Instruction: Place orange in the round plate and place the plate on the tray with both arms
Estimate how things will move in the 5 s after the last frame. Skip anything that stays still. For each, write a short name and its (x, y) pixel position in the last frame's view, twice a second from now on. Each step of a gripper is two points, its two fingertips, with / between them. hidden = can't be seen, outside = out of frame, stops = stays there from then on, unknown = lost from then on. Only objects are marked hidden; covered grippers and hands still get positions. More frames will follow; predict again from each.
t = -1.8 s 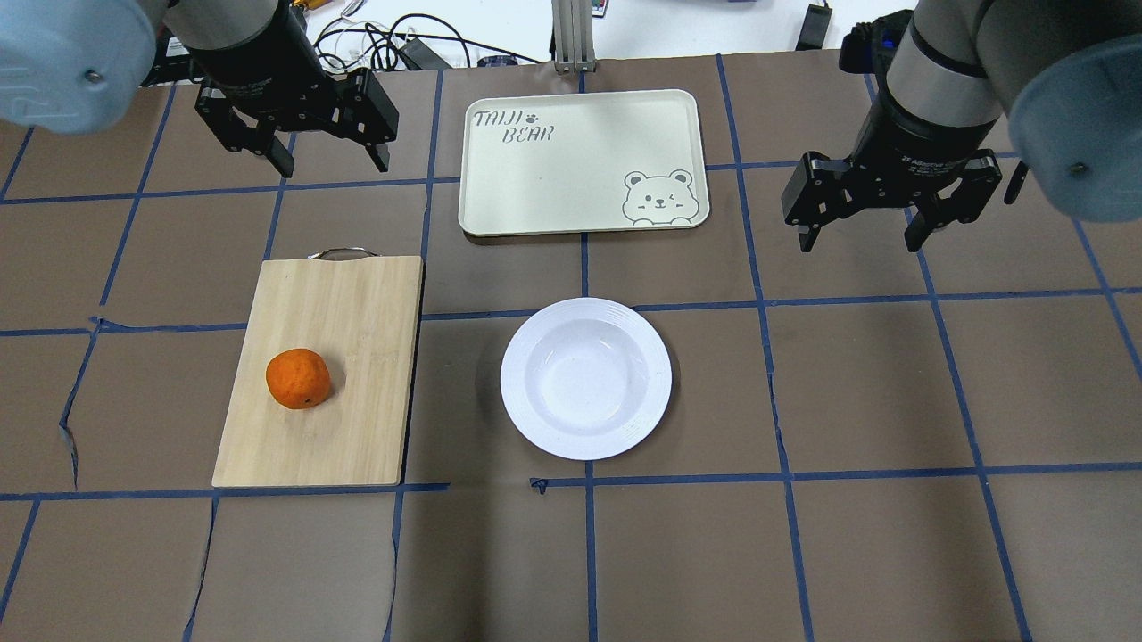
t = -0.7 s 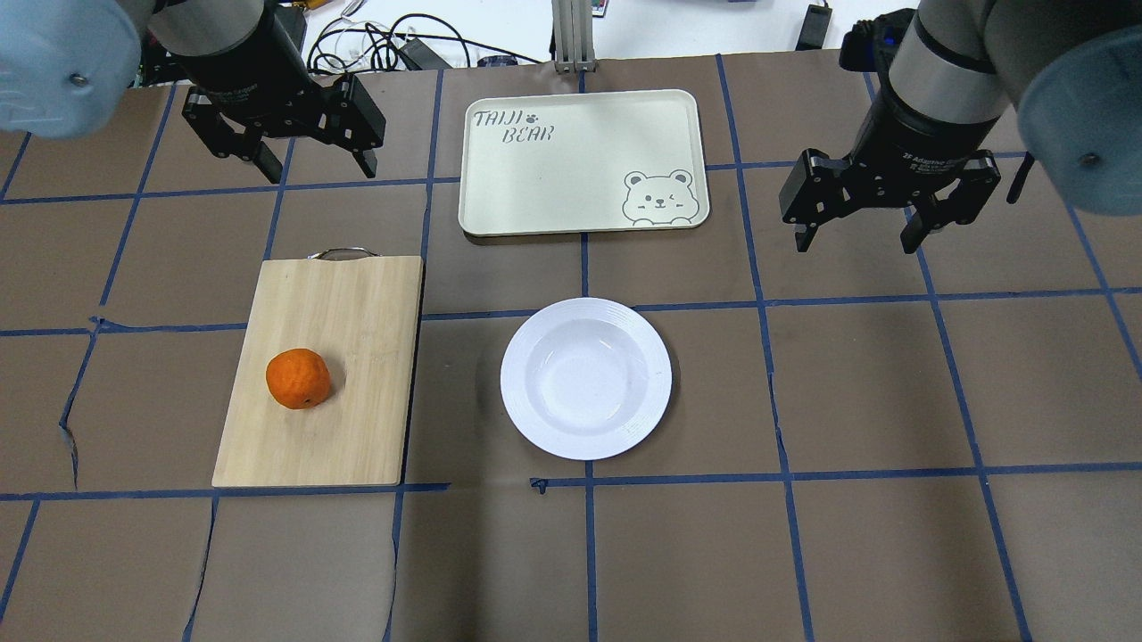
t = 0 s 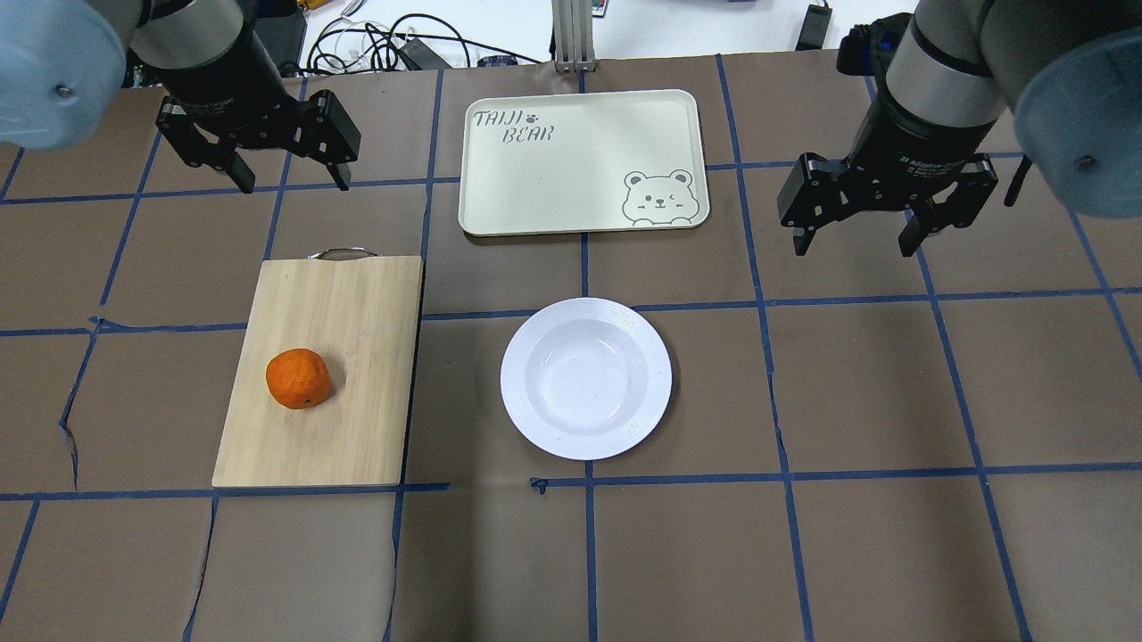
orange: (298, 378) (298, 378) (298, 378) (298, 378) (298, 378) (344, 351) (457, 347) (547, 363) (575, 374) (593, 378) (601, 388)
robot's left gripper: (254, 187)/(342, 183) (242, 189)/(328, 188) (221, 270)/(297, 264) (263, 365)/(330, 358) (270, 384)/(330, 379) (299, 358)/(353, 351) (441, 347)/(495, 330) (530, 381)/(584, 364) (539, 370)/(600, 351) (498, 314)/(565, 291) (358, 248)/(440, 229)
robot's right gripper: (802, 247)/(898, 249) (802, 248)/(898, 250) (803, 249)/(898, 251) (803, 249)/(898, 251) (802, 250)/(898, 252) (803, 251)/(899, 252) (803, 250)/(899, 251) (806, 247)/(902, 249) (810, 242)/(905, 245) (808, 232)/(898, 237) (761, 246)/(835, 258)

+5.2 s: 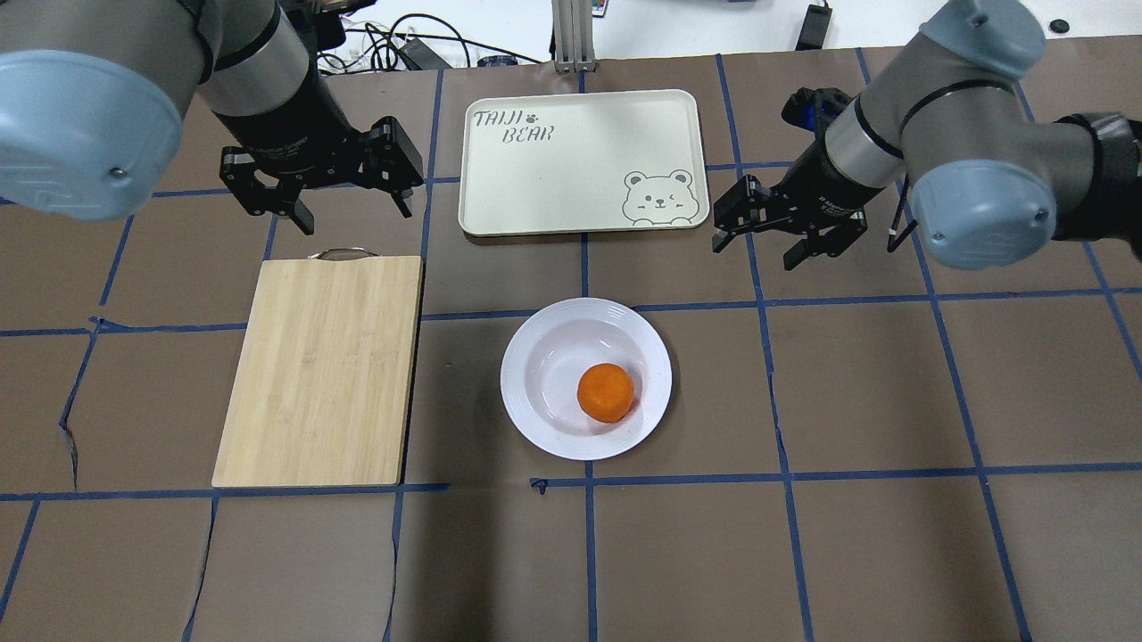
orange: (605, 392) (603, 391) (601, 391) (601, 391) (601, 391) (598, 392) (584, 376) (555, 323) (556, 254) (569, 190) (561, 126)
white round plate: (585, 378) (585, 378) (585, 378) (585, 378) (585, 378) (582, 379) (577, 368) (575, 334) (571, 285) (567, 211) (564, 153)
robot's left gripper: (316, 227)/(405, 210) (287, 193)/(378, 186) (288, 173)/(379, 163) stops
robot's right gripper: (720, 246)/(786, 262) (655, 255)/(704, 273) (626, 286)/(670, 299) (615, 313)/(657, 325) (613, 331)/(647, 340) (609, 341)/(641, 348) (620, 349)/(626, 351) (620, 323)/(624, 324) (617, 266)/(621, 266) (615, 199)/(619, 200) (612, 148)/(615, 149)

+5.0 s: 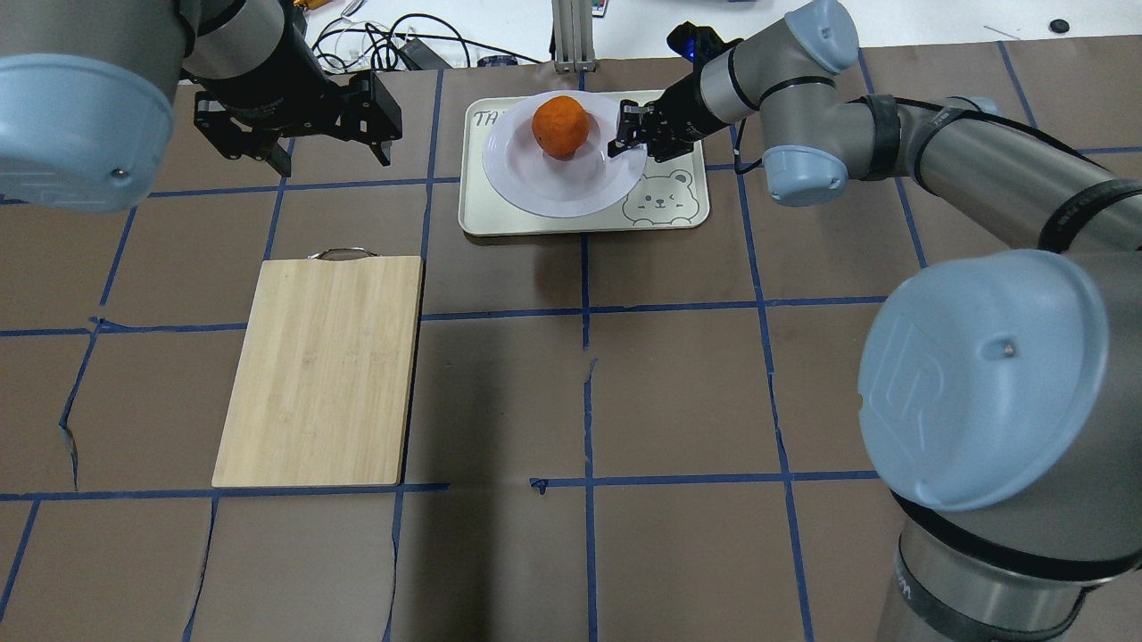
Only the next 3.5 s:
orange: (560, 127) (563, 120) (565, 130) (553, 148) (550, 157) stops
robot's right gripper: (612, 150)/(616, 151) (612, 141)/(615, 142) (614, 151)/(617, 153) (618, 149)/(639, 157) (631, 118)/(679, 133) (679, 119)/(739, 131) (735, 204)/(811, 213) (778, 256)/(868, 263)

